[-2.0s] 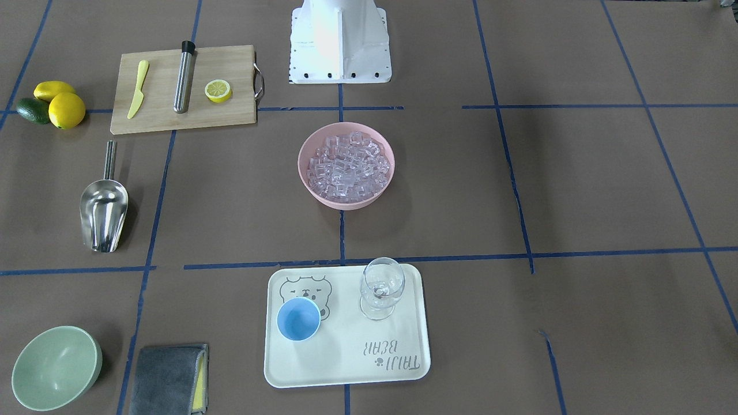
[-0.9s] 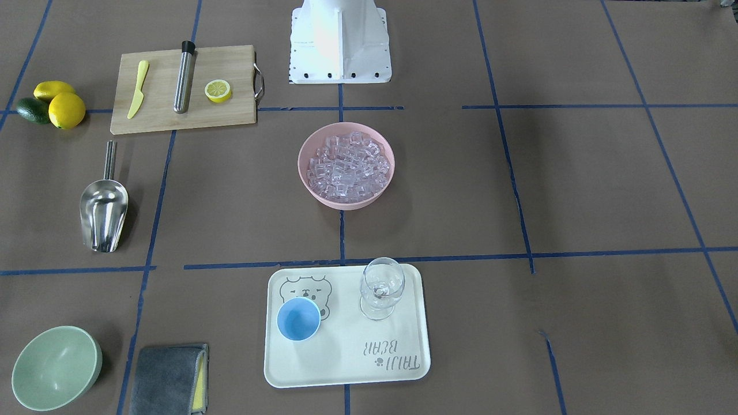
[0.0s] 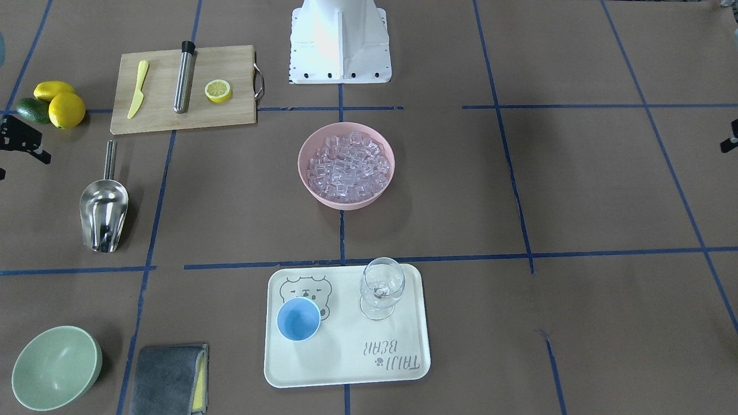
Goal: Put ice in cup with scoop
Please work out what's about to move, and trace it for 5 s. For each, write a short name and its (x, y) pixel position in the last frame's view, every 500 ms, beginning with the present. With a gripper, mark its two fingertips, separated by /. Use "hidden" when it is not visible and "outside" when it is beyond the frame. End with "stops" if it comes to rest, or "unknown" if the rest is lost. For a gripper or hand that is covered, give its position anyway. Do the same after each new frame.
metal scoop: (105, 205) (105, 205) (105, 205) (105, 205) (105, 205) (107, 203) (113, 197) (144, 181) (188, 160) (232, 140) (255, 128)
robot's left gripper: outside/(720, 147) (655, 181)/(619, 151) (593, 188)/(565, 152) (568, 197)/(541, 161) (558, 198)/(532, 162) (557, 198)/(531, 161) (532, 200)/(509, 163) (454, 196)/(440, 162) (410, 187)/(402, 154) (407, 190)/(400, 157) (405, 194)/(399, 161)
robot's right gripper: (50, 161)/(8, 175) (91, 157)/(51, 165) (124, 155)/(83, 159) (132, 158)/(91, 159) (135, 160)/(97, 159) (128, 163)/(109, 163) (128, 158)/(118, 159) (146, 139)/(136, 141) (162, 119)/(153, 124) (198, 102)/(190, 107) (224, 77)/(215, 82)

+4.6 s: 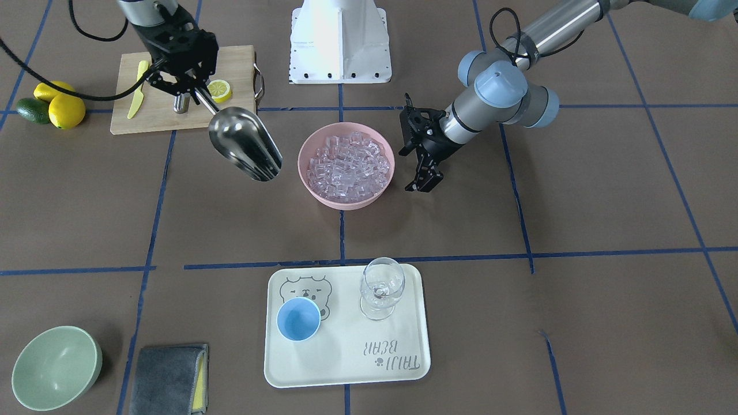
metal scoop: (240, 136) (258, 126) (277, 116) (292, 114) (300, 120) (302, 124) (302, 124) (302, 124) (303, 132) (305, 141) (307, 149)
robot's right gripper: (206, 97)/(198, 102) (225, 76)/(217, 82) (234, 71)/(226, 77) (251, 65)/(244, 71) (257, 74)/(250, 81) (263, 87)/(258, 94) (264, 90)/(259, 98) (265, 87)/(261, 94) (255, 91)/(251, 98) (276, 109)/(272, 116) (272, 119)/(268, 126)

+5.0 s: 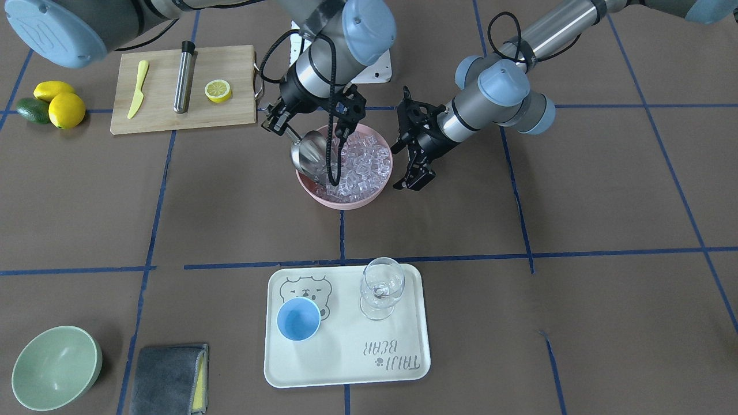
metal scoop: (307, 150) (305, 152) (306, 154) (315, 155) (323, 156) (327, 154) (332, 153) (335, 152) (338, 151) (341, 149) (344, 145)
pink bowl of ice: (344, 166) (338, 163) (337, 160) (346, 160) (352, 158) (356, 158) (360, 158) stops
small portion of clear ice cubes: (336, 173) (332, 172) (332, 171) (341, 171) (348, 171) (353, 170) (357, 170) (359, 171) stops
robot's left gripper: (395, 190)/(390, 157) (395, 189)/(390, 156) (396, 186)/(392, 152) (397, 186)/(392, 152) (398, 186)/(394, 151) (406, 184)/(402, 149) stops
robot's right gripper: (271, 119)/(267, 126) (255, 121)/(251, 129) (263, 127)/(259, 134) (272, 131)/(269, 139) (280, 133)/(276, 141) (286, 131)/(282, 139) (296, 131)/(292, 139) (305, 131)/(301, 139) (303, 129)/(298, 136) (313, 124)/(308, 131) (312, 123)/(307, 130)

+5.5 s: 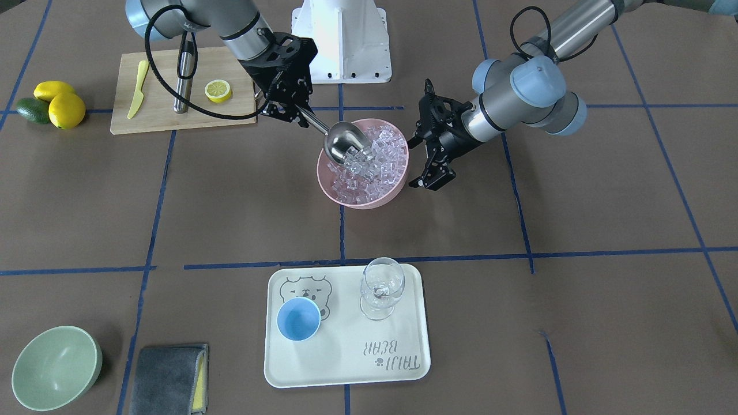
metal scoop: (344, 141) (345, 141) (347, 142) (351, 143) (346, 147) (334, 155) (316, 177) (293, 209) (274, 233) (266, 236) (259, 239)
pink bowl of ice: (363, 164) (373, 165) (379, 166) stops
small portion of clear ice cubes: (362, 161) (365, 161) (368, 160) (371, 161) (366, 167) (355, 177) (336, 202) (311, 237) (292, 269) (292, 288) (293, 307)
robot's left gripper: (411, 187)/(406, 151) (424, 188)/(418, 151) (428, 189)/(422, 152) (429, 189)/(423, 152) (431, 190)/(425, 153) (458, 198)/(449, 160) (501, 207)/(486, 169) (511, 207)/(494, 169) stops
robot's right gripper: (312, 118)/(307, 125) (306, 117)/(301, 124) (308, 119)/(303, 127) (313, 120)/(308, 128) (318, 116)/(312, 124) (311, 121)/(305, 129) (277, 134)/(269, 141) (257, 164)/(247, 169) (259, 186)/(248, 191) (250, 188)/(239, 192) (247, 184)/(235, 188)

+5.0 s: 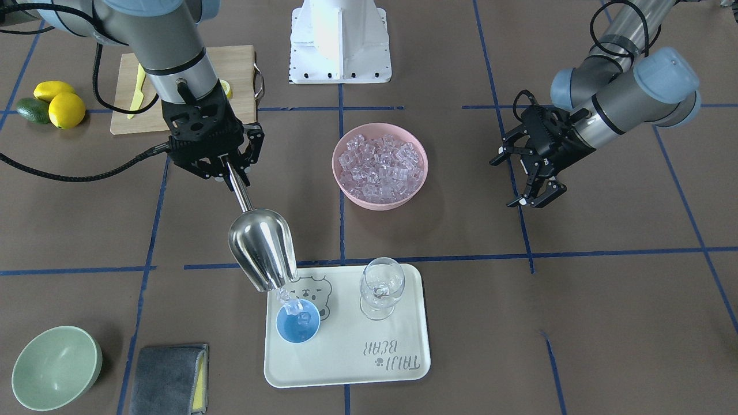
metal scoop: (258, 239) (226, 235) (193, 232) (139, 231) (77, 231) (55, 227) (91, 218) (104, 215) stops
small portion of clear ice cubes: (293, 308) (296, 315) (300, 322) stops
robot's left gripper: (509, 206)/(493, 168) (509, 205)/(493, 167) (514, 207)/(497, 169) (523, 210)/(504, 171) (532, 213)/(511, 174) (536, 212)/(515, 173) (556, 214)/(533, 176) (592, 214)/(564, 178) (613, 209)/(582, 173) (637, 211)/(601, 175) (688, 219)/(643, 190)
robot's right gripper: (247, 184)/(235, 188) (247, 181)/(235, 185) (210, 176)/(198, 180) (128, 160)/(115, 161) (74, 170)/(63, 171) (67, 179)/(56, 180) (111, 173)/(100, 173) (122, 173)/(113, 173) (124, 173)/(114, 173) (135, 169)/(110, 170) (146, 159)/(107, 161)

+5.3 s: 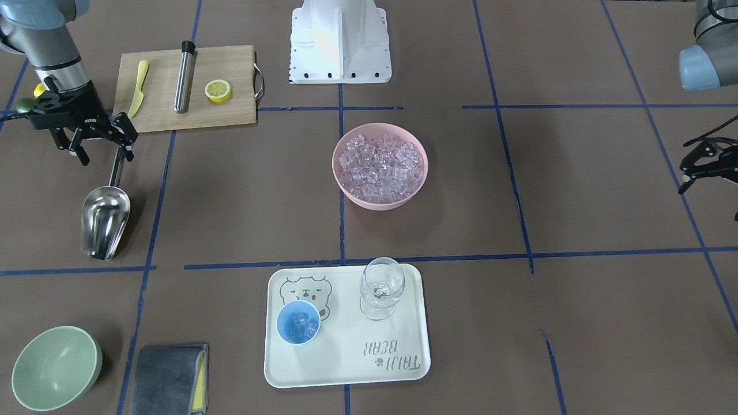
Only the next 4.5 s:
robot's left gripper: (731, 215)/(680, 191) outside/(734, 173) outside outside/(734, 134) outside outside outside outside outside outside
robot's right gripper: (132, 160)/(91, 163) (57, 172)/(11, 177) outside outside outside outside outside outside outside outside

